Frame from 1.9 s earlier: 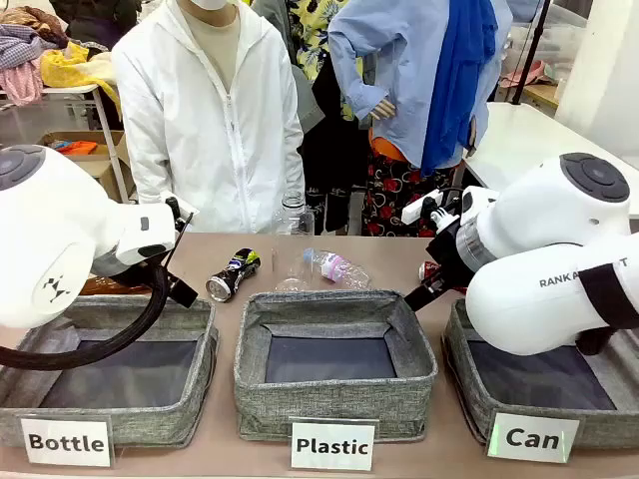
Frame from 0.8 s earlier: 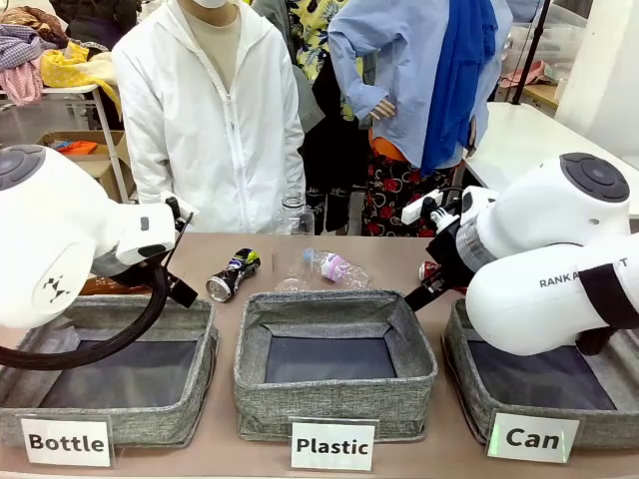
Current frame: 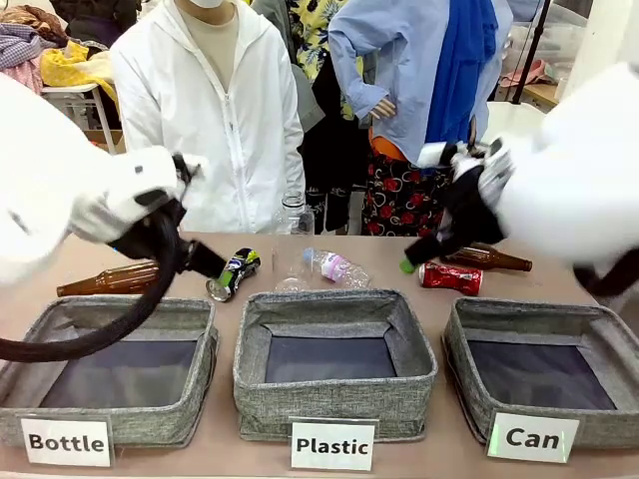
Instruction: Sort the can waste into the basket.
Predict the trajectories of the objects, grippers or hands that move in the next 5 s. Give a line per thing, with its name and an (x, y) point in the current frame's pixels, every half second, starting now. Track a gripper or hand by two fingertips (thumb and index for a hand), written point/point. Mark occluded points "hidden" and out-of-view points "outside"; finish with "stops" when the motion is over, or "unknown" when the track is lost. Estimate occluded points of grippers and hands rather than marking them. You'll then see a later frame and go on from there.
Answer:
brown glass bottle: (115, 279) (115, 279) (115, 279) (115, 279) (115, 279) (115, 275) (117, 251) (127, 333) (132, 350) (131, 352) (129, 354)
hand on the left: outside outside outside outside (152, 228)/(147, 249) (131, 262)/(138, 286) (134, 237)/(140, 266) (147, 319)/(138, 357) (192, 225)/(186, 246) (210, 194)/(210, 210) (220, 192)/(224, 206)
robot's left gripper: (223, 283)/(184, 269) (84, 182)/(78, 202) outside outside outside outside outside outside outside outside outside
robot's right gripper: (441, 256)/(403, 267) (541, 214)/(525, 179) outside outside outside (541, 243)/(497, 230) (537, 249)/(489, 253) (498, 245)/(467, 261) (440, 247)/(440, 271) (452, 272)/(469, 293) (446, 264)/(454, 285)

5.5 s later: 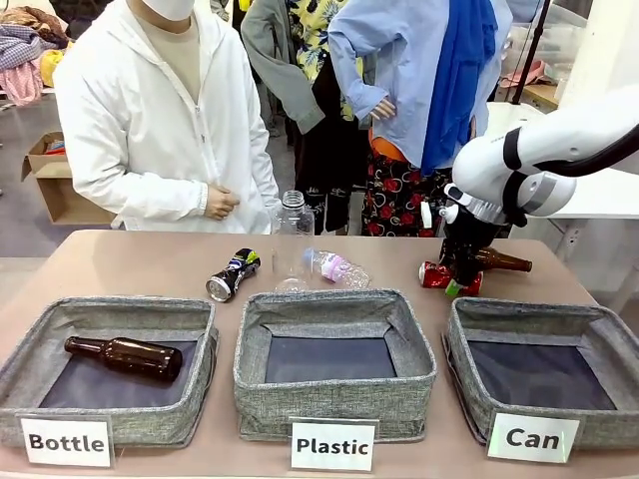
crushed red can: (450, 277) (452, 281) (453, 284) (506, 288) (559, 291) (569, 315) (551, 353) (537, 384) (538, 386) stops
small plastic bottle with pink label: (337, 268) (337, 268) (337, 268) (337, 265) (337, 261) (328, 278) (314, 310) (302, 337) (302, 348) (302, 359) (301, 362)
hand on the left: (230, 191)/(239, 203) (256, 195)/(261, 206) (282, 199)/(284, 210) (302, 220)/(313, 228) (322, 241)/(342, 246) (322, 263)/(344, 272) (309, 287)/(329, 303) (291, 295)/(310, 316) (261, 241)/(274, 257) (231, 187)/(238, 198) (233, 176)/(240, 185)
robot's right gripper: (442, 273)/(447, 294) (441, 293)/(442, 297) (442, 293)/(443, 295) (444, 254)/(445, 261) (524, 276)/(529, 284) (573, 296)/(596, 325) (565, 296)/(582, 323) (544, 283)/(549, 300) (514, 252)/(506, 226) (512, 232)/(515, 190) (510, 240)/(509, 201)

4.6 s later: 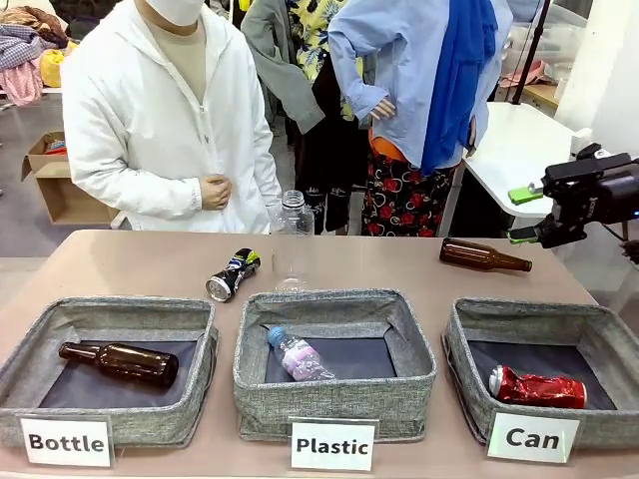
large clear plastic bottle: (293, 245) (293, 245) (293, 245) (294, 245) (299, 242) (318, 251) (339, 289) (333, 323) stops
hand on the left: (225, 177)/(231, 187) (235, 176)/(243, 185) (245, 175)/(255, 183) (263, 169)/(276, 177) (288, 191)/(301, 200) (300, 230)/(310, 247) (287, 281)/(288, 316) (264, 263)/(261, 296) (240, 171)/(248, 182) (233, 175)/(240, 185) (234, 176)/(241, 185)
robot's left gripper: outside outside outside outside/(1, 349) (164, 266)/(127, 262) (82, 231)/(49, 244) outside outside (85, 234)/(47, 252) (220, 253)/(182, 250) (233, 265)/(197, 259)

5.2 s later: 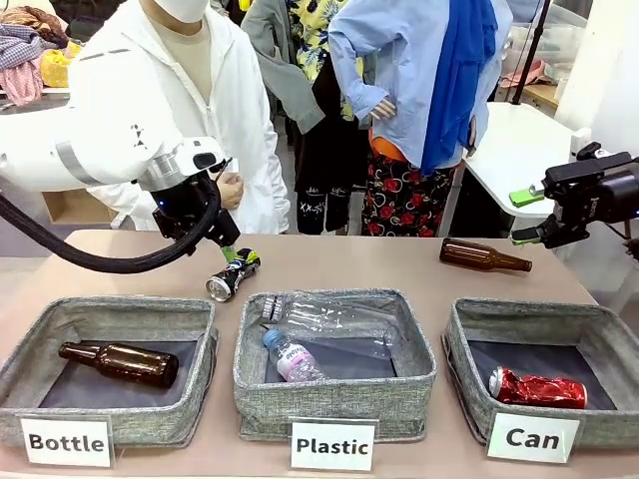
brown glass bottle: (122, 363) (122, 363) (122, 363) (122, 363) (122, 363) (122, 363) (122, 363) (122, 363) (120, 365) (111, 376) (99, 390)
brown glass bottle: (482, 256) (482, 256) (482, 256) (439, 235) (397, 214) (348, 199) (276, 214) (204, 229) (152, 321) (143, 341) (131, 355)
crushed black and green can: (233, 274) (233, 274) (233, 274) (223, 266) (213, 257) (192, 249) (123, 243) (54, 237) hidden hidden hidden
hand on the left: (237, 176)/(244, 185) (274, 175)/(283, 185) (301, 180)/(309, 192) (321, 180)/(328, 198) (342, 181)/(348, 205) (344, 185)/(348, 214) (273, 201)/(272, 230) (203, 217)/(197, 246) (154, 299)/(136, 334) (165, 289)/(158, 314) (236, 174)/(249, 185)
hand on the right: outside (342, 237)/(354, 239) (447, 237)/(469, 236) (411, 217)/(434, 219) (375, 197)/(398, 202) (345, 181)/(369, 189) outside outside outside outside outside
robot's left gripper: (231, 261)/(195, 255) (246, 260)/(213, 253) (255, 278)/(223, 271) (240, 283)/(235, 282) (241, 280)/(228, 276) (202, 250)/(191, 245) (105, 264)/(106, 252) (47, 247)/(63, 236) outside outside (14, 198)/(31, 187)
robot's right gripper: (511, 240)/(510, 201) (511, 239)/(510, 201) (511, 239)/(510, 201) (511, 239)/(510, 201) (511, 239)/(510, 201) (511, 239)/(511, 200) (511, 239)/(511, 200) (511, 239)/(510, 200) (511, 239)/(511, 200) (511, 239)/(511, 200) (548, 228)/(543, 194)

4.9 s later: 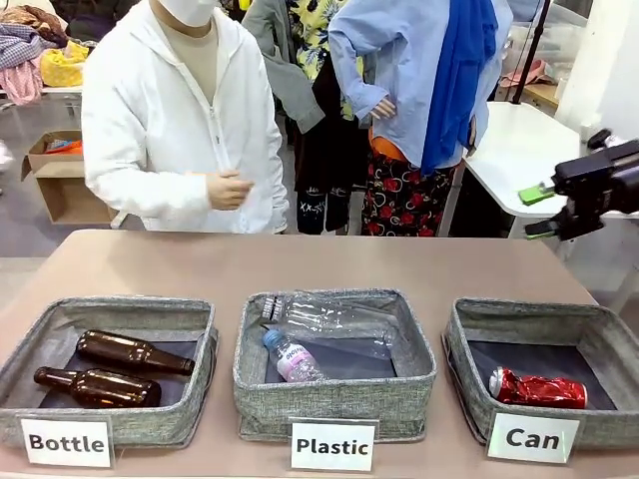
brown glass bottle: (101, 388) (91, 397) stops
brown glass bottle: (133, 353) (124, 363) stops
crushed black and green can: hidden (275, 187) (417, 257) (517, 301) (510, 305) (497, 338) stops
hand on the left: (238, 173)/(253, 184) (228, 179)/(237, 189) outside outside outside outside outside (236, 180)/(244, 189) stops
robot's left gripper: outside (235, 199)/(241, 188) (431, 276)/(429, 265) (535, 319)/(524, 304) (535, 317)/(509, 283) (536, 308)/(511, 277) (515, 302)/(489, 273) (409, 227)/(386, 230) (230, 173)/(221, 202) (107, 167)/(124, 204) (129, 168)/(141, 205)
robot's right gripper: (525, 234)/(521, 198) outside outside outside outside outside outside outside/(637, 209) (500, 213)/(500, 184) (488, 219)/(484, 177) (483, 215)/(480, 173)

